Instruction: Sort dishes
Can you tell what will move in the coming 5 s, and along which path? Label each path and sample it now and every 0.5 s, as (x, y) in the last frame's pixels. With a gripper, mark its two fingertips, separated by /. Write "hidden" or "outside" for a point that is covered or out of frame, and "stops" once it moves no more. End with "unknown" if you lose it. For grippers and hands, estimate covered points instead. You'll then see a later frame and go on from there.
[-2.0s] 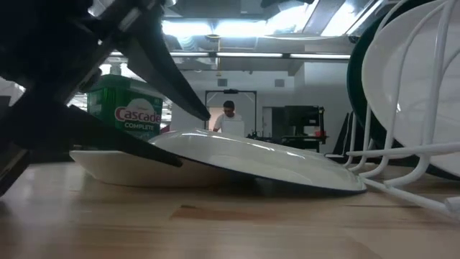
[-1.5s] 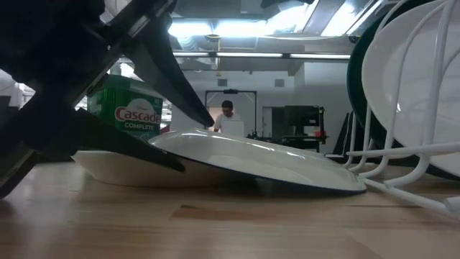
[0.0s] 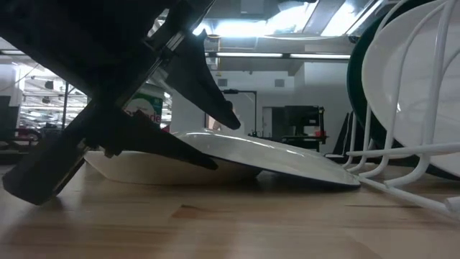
blue patterned plate: (260, 159) (260, 159) (260, 159) (260, 159) (260, 159) (261, 153) (261, 145) (262, 130) (258, 105) (250, 74) (258, 35)
white plate: (174, 166) (174, 166) (174, 166) (174, 166) (175, 166) (167, 166) (156, 165) (144, 165) (132, 165) (124, 164) (124, 164)
robot's left gripper: (234, 144)/(214, 178) (234, 142)/(214, 177) (234, 143)/(214, 177) (234, 143)/(214, 177) (234, 142)/(214, 177) (234, 128)/(217, 161) (225, 101)/(214, 131) (219, 105)/(217, 112) (205, 92)/(204, 98) (201, 78)/(201, 83) (210, 48)/(212, 52)
robot's right gripper: outside/(267, 0) (242, 49)/(251, 58) (238, 110)/(249, 114) (250, 135)/(260, 138) (253, 151)/(263, 152) (257, 149)/(266, 151) (256, 147)/(265, 150) (255, 148)/(264, 151) (220, 113)/(230, 119) (196, 30)/(205, 41) outside

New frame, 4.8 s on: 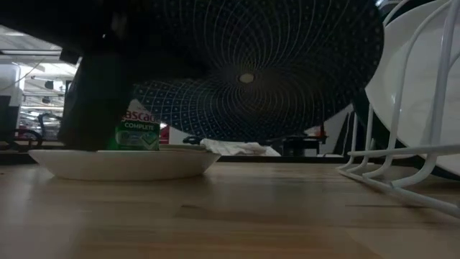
blue patterned plate: (253, 49) (266, 14) (259, 0) (367, 0) (436, 0) (457, 0) (459, 0) (459, 0) (459, 14) (459, 40) (459, 38)
robot's left gripper: (204, 61)/(205, 66) (220, 18)/(221, 21) outside outside outside outside outside outside outside outside (456, 24)/outside
robot's right gripper: (222, 5)/(229, 16) outside outside outside outside outside outside outside outside outside outside

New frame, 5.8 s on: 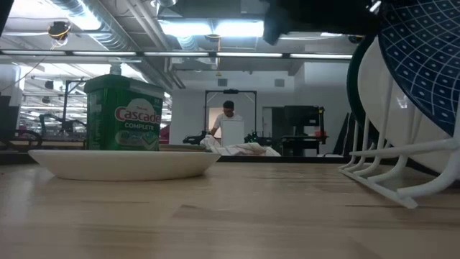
white plate: (124, 164) (124, 164) (124, 164) (124, 164) (124, 164) (124, 164) (124, 164) (124, 164) (128, 160) (137, 149) (142, 139)
robot's left gripper: (387, 27)/outside (241, 68)/(240, 58) (70, 109)/(51, 117) (60, 109)/(49, 111) (61, 145)/(64, 137) (66, 165)/(77, 155) (75, 169)/(89, 157) (80, 167)/(93, 156) (88, 161)/(89, 160) (119, 131)/(119, 131) (130, 115)/(130, 115)

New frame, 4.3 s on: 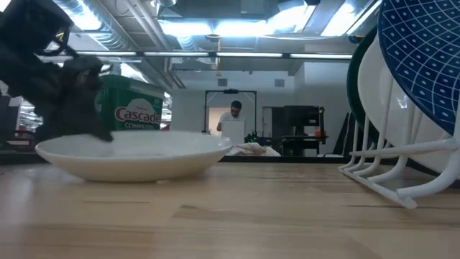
white plate: (134, 155) (141, 142) (144, 134) (150, 128) (150, 126) (144, 126) (141, 121) (140, 109) (143, 85) (154, 24) hidden
robot's left gripper: (108, 144)/(108, 144) (125, 122)/(125, 122) (135, 104)/(135, 104) (140, 94)/(140, 94) (140, 87)/(140, 87) (140, 86)/(140, 86) (140, 86)/(140, 86) (141, 85)/(141, 81) (140, 53)/(136, 40) (126, 18)/(120, 2) (116, 49)/(112, 36)
robot's right gripper: outside outside outside (203, 9)/(210, 24) (207, 49)/(215, 61) (205, 85)/(214, 94) (194, 97)/(202, 106) (195, 98)/(198, 102) (193, 65)/(196, 70) (204, 2)/(207, 7) outside

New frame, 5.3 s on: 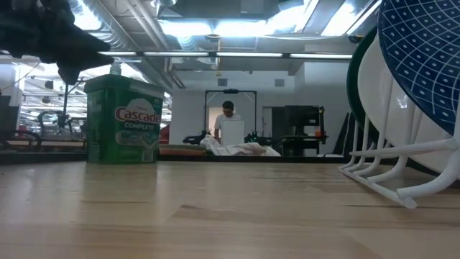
blue patterned plate: (459, 35) (459, 35) (459, 35) (459, 35) (459, 35) (459, 37) (459, 42) (459, 47) hidden hidden hidden
white plate: hidden hidden hidden hidden (374, 0) (365, 0) (356, 0) (374, 1) (436, 11) (441, 43) (439, 50)
white wire dish rack: (425, 129) (425, 129) (425, 129) (425, 129) (425, 129) (427, 129) (428, 129) (428, 129) (439, 131) (440, 131) (435, 132)
robot's left gripper: (114, 59)/(111, 48) (114, 66)/(111, 57) (113, 68)/(111, 59) (113, 69)/(111, 60) (110, 79)/(108, 71) stops
robot's right gripper: outside outside outside outside outside outside outside outside outside outside (426, 3)/(425, 3)

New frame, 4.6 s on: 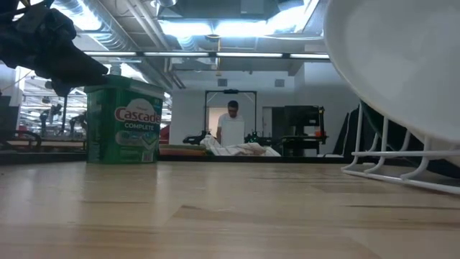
white plate: (443, 45) (438, 52) (440, 51) (454, 46) (459, 45) stops
robot's left gripper: (110, 81)/(108, 73) (110, 82)/(108, 73) (107, 88)/(106, 81) (107, 89)/(105, 82) (107, 89)/(106, 82) (107, 89)/(106, 82) (107, 88)/(106, 81) (110, 72)/(108, 65) stops
robot's right gripper: outside (426, 3)/(424, 3) (427, 4)/(426, 5) outside outside outside outside outside outside outside outside

